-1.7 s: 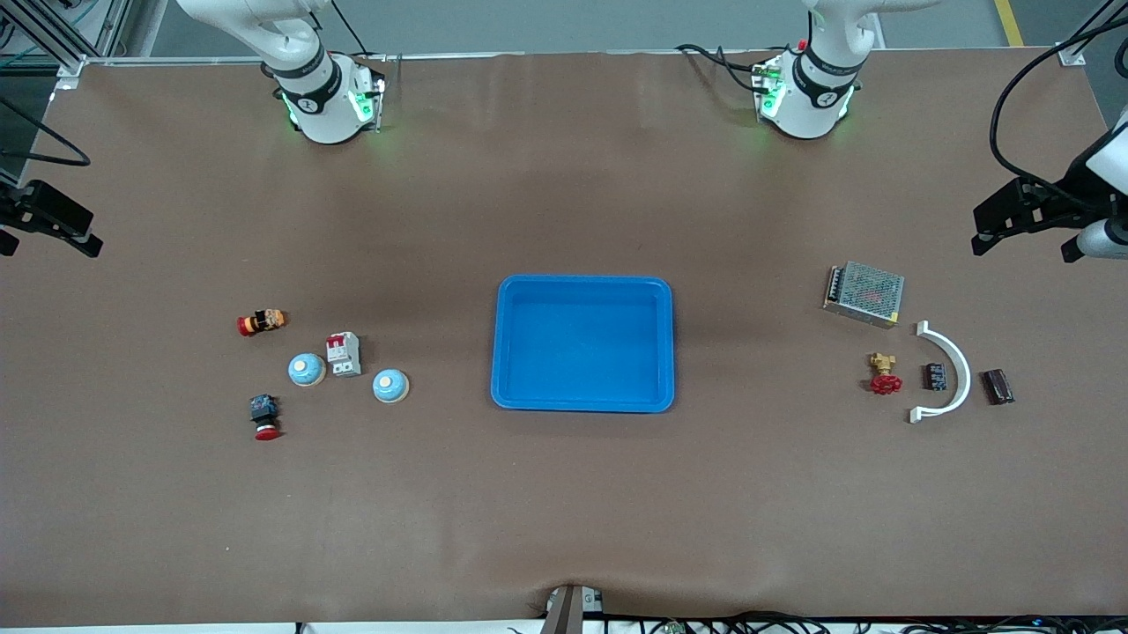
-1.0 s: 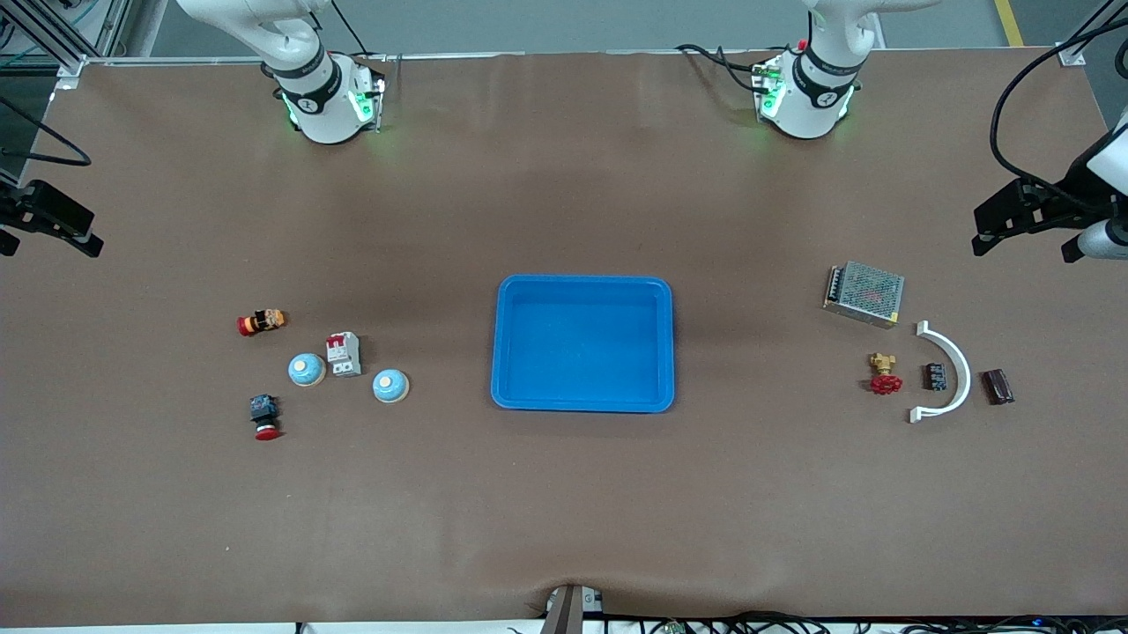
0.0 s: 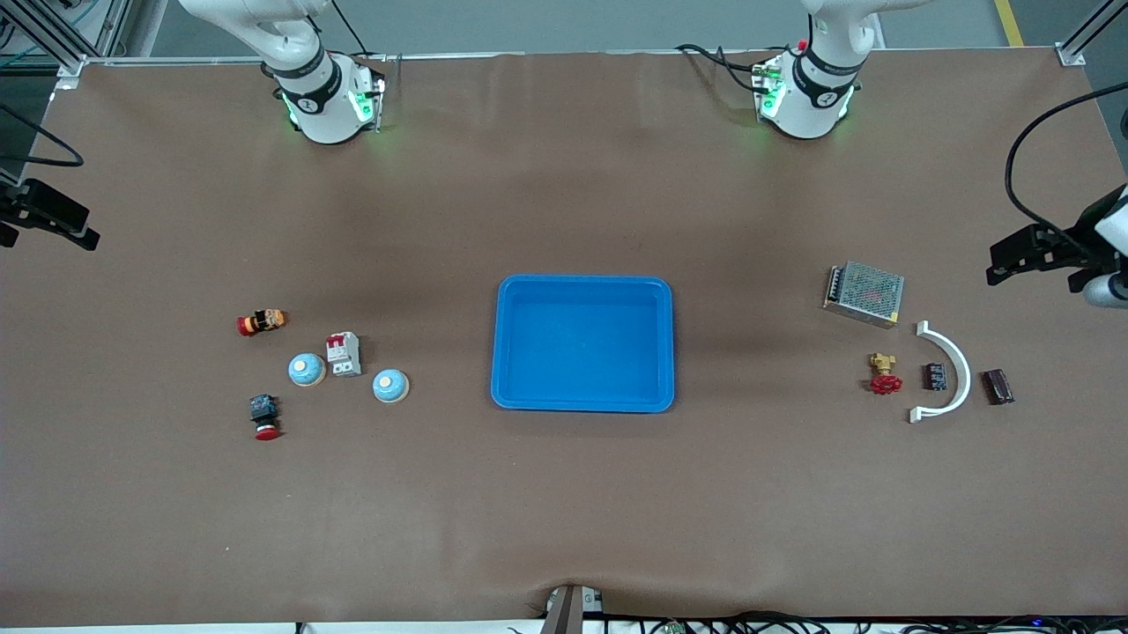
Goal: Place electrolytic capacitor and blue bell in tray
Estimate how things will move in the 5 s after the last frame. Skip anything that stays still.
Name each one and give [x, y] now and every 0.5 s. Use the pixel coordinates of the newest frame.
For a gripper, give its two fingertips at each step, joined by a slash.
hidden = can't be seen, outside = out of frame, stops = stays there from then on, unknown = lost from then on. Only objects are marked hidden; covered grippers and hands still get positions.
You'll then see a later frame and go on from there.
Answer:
robot's left gripper: [990, 281]/[1065, 287] [995, 314]/[1064, 316] [1004, 348]/[1065, 345] [1005, 368]/[1062, 364] [992, 381]/[1045, 375] [992, 390]/[1046, 383] [986, 400]/[1038, 393] [1003, 394]/[1051, 382] [1001, 387]/[1048, 377] stops
robot's right gripper: [19, 241]/[94, 244] [27, 242]/[103, 243] [42, 246]/[116, 246] [74, 259]/[145, 257] [158, 301]/[226, 291] [235, 345]/[297, 332] [283, 371]/[338, 358] [314, 368]/[366, 349] [345, 381]/[389, 352] [348, 388]/[389, 358] [352, 388]/[393, 358]

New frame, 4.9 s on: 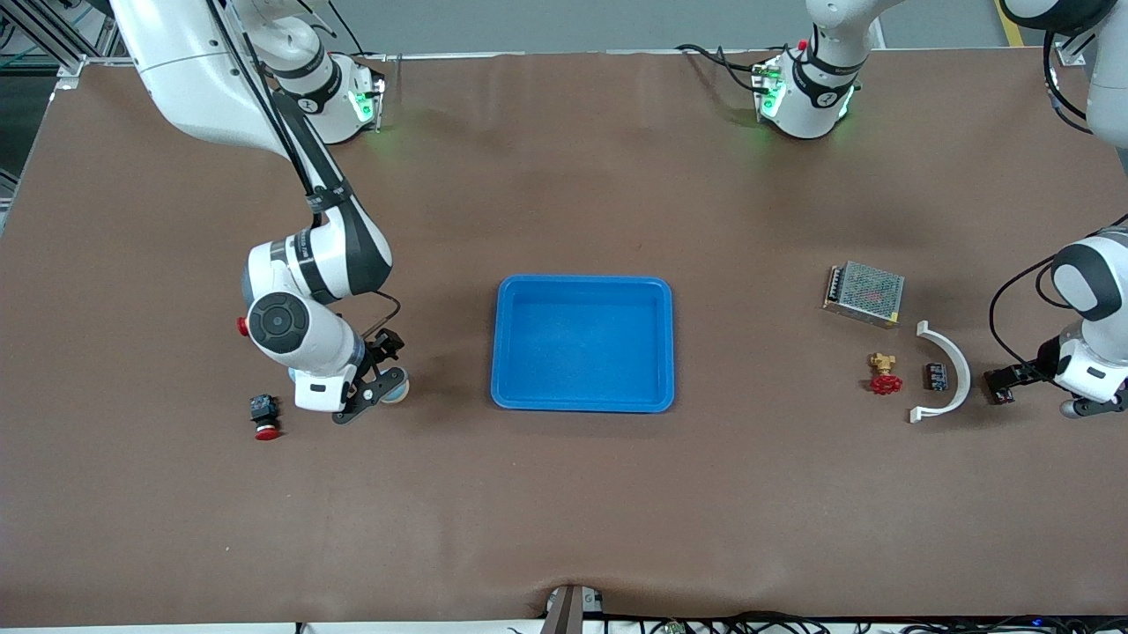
blue bell: [389, 386] [389, 386] [389, 386] [389, 386] [389, 386] [389, 386] [390, 385] [391, 384] [393, 384] [401, 382] [438, 369]
dark brown cylindrical capacitor: [998, 386] [998, 386] [998, 386] [998, 386] [1002, 386] [1005, 387] [1006, 396] [992, 398] [939, 395] [834, 388] [747, 375]
robot's left gripper: [995, 388]/[1041, 377] [987, 392]/[1032, 382] [983, 393]/[1027, 383] [980, 393]/[1025, 384] [989, 392]/[1012, 387] [994, 391]/[1010, 388] [996, 404]/[1011, 399] [984, 404]/[997, 396] [924, 401]/[934, 388] [825, 390]/[833, 375] [740, 374]/[747, 358]
robot's right gripper: [351, 386]/[391, 356] [360, 396]/[399, 366] [362, 400]/[400, 369] [367, 398]/[404, 368] [367, 397]/[404, 368] [367, 397]/[404, 367] [368, 398]/[405, 368] [373, 395]/[408, 369] [380, 393]/[408, 373] [384, 389]/[411, 371] [415, 374]/[445, 359]

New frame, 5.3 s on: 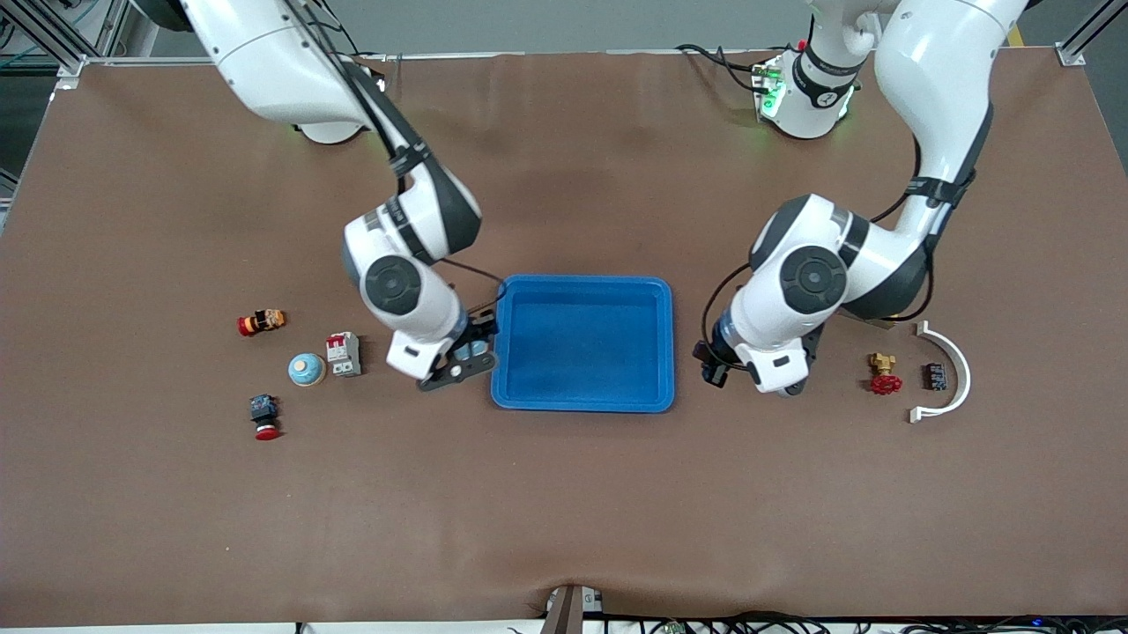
blue bell: [472, 350] [518, 321] [532, 312] [538, 315] stops
dark brown cylindrical capacitor: [714, 368] [678, 368] [647, 368] [649, 384] [645, 391] [634, 391] [629, 386] stops
robot's left gripper: [708, 367]/[715, 350] [669, 363]/[672, 346] [642, 364]/[644, 347] [643, 384]/[644, 367] [639, 391]/[641, 375] [632, 394]/[633, 377] [625, 389]/[626, 373] [623, 388]/[624, 372] [624, 387]/[625, 371] [622, 392]/[624, 361] [622, 398]/[626, 353]
robot's right gripper: [451, 350]/[483, 338] [494, 319]/[527, 309] [508, 314]/[540, 305] [521, 318]/[552, 310] [523, 319]/[554, 312] [525, 319]/[555, 311] [525, 320]/[555, 313] [522, 322]/[560, 313] [517, 322]/[561, 310] [467, 323]/[515, 306] [386, 339]/[437, 314]

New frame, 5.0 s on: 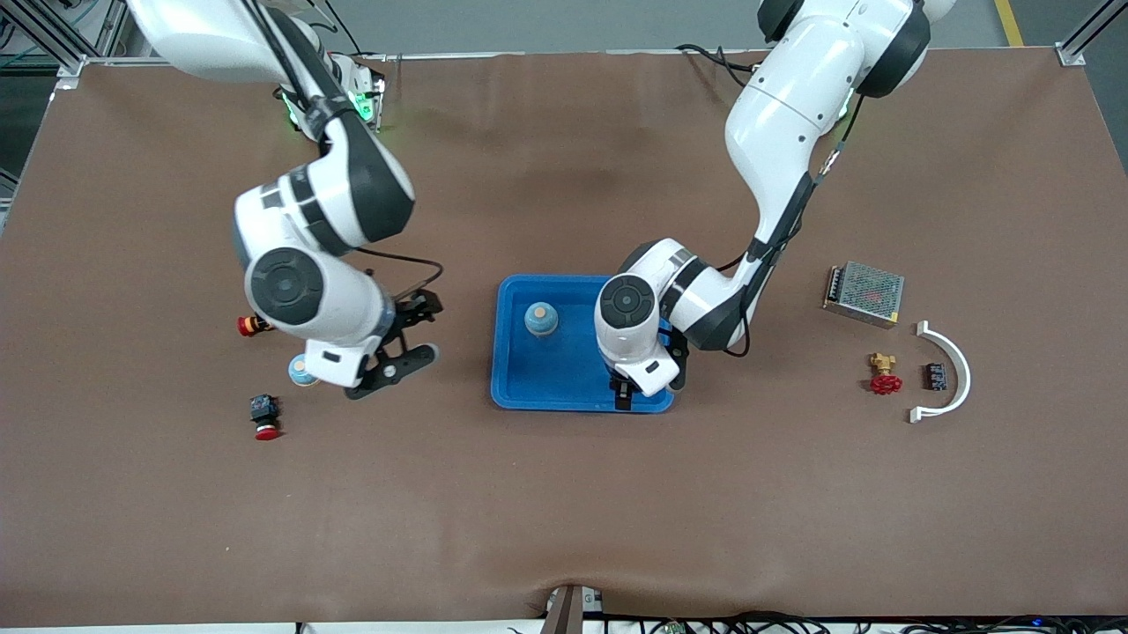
robot's left gripper: [624, 397]/[627, 353] [641, 398]/[646, 351] [687, 422]/[702, 374] [733, 423]/[760, 381] [786, 433]/[826, 400] [845, 440]/[894, 416] [870, 439]/[925, 432] [900, 435]/[958, 438] [915, 433]/[971, 438] [930, 430]/[984, 431] [916, 415]/[968, 414]
robot's right gripper: [378, 342]/[429, 316] [317, 364]/[365, 332] [266, 374]/[311, 339] [255, 379]/[297, 345] [262, 383]/[302, 351] [256, 386]/[294, 351] [264, 387]/[301, 352] [267, 387]/[304, 353] [271, 389]/[307, 356] [273, 389]/[309, 356] [282, 382]/[316, 350]

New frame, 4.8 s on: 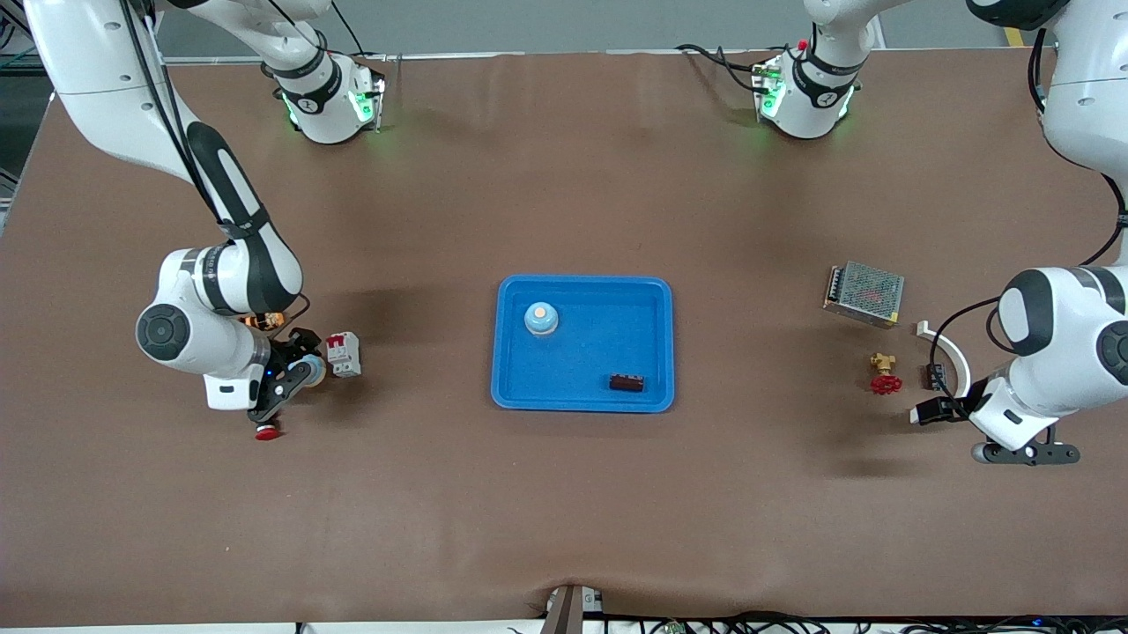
blue bell: [307, 370] [307, 370] [307, 370] [307, 370] [305, 372] [303, 373] [299, 372] [287, 373] [345, 365] [406, 354] [474, 337]
robot's left gripper: [924, 420]/[976, 420] [911, 406]/[962, 405] [915, 397]/[964, 394] [914, 394]/[962, 390] [921, 391]/[968, 387] [913, 387]/[960, 384] [909, 385]/[955, 382] [920, 381]/[966, 378] [917, 381]/[963, 378] stops
robot's right gripper: [279, 386]/[314, 353] [282, 383]/[317, 350] [284, 384]/[318, 353] [286, 386]/[320, 354] [286, 383]/[312, 360] [286, 383]/[311, 361] [283, 378]/[307, 355] [270, 378]/[298, 356] [329, 365]/[361, 349] [395, 351]/[431, 341] [456, 331]/[492, 325]

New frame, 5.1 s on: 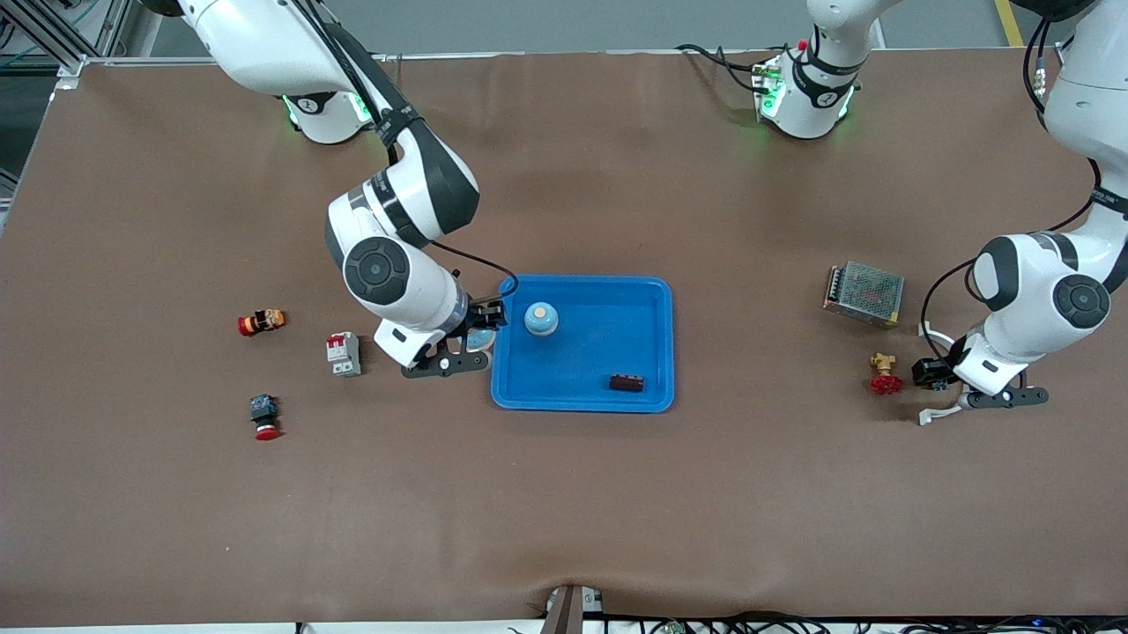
blue bell: [478, 336] [502, 331] [522, 335] [538, 342] [534, 352] [533, 360] stops
small black component: [936, 377] [936, 377] [936, 377] [946, 380] [934, 386] [906, 395] [866, 396] [821, 385] [781, 373] [745, 366] [703, 349]
robot's left gripper: [918, 382]/[951, 379] [923, 382]/[940, 381] [925, 384]/[942, 382] [938, 388]/[954, 384] [925, 392]/[939, 382] [901, 408]/[911, 394] [858, 402]/[864, 386] [813, 392]/[817, 375] [773, 378]/[774, 360] [740, 373]/[738, 355] [697, 354]/[694, 337]
robot's right gripper: [458, 330]/[494, 324] [483, 323]/[520, 321] [505, 326]/[541, 326] [521, 331]/[556, 332] [514, 345]/[548, 347] [514, 352]/[547, 354] [515, 360]/[548, 362] [517, 363]/[550, 365] [514, 365]/[552, 366] [509, 366]/[555, 368] [495, 338]/[546, 340]

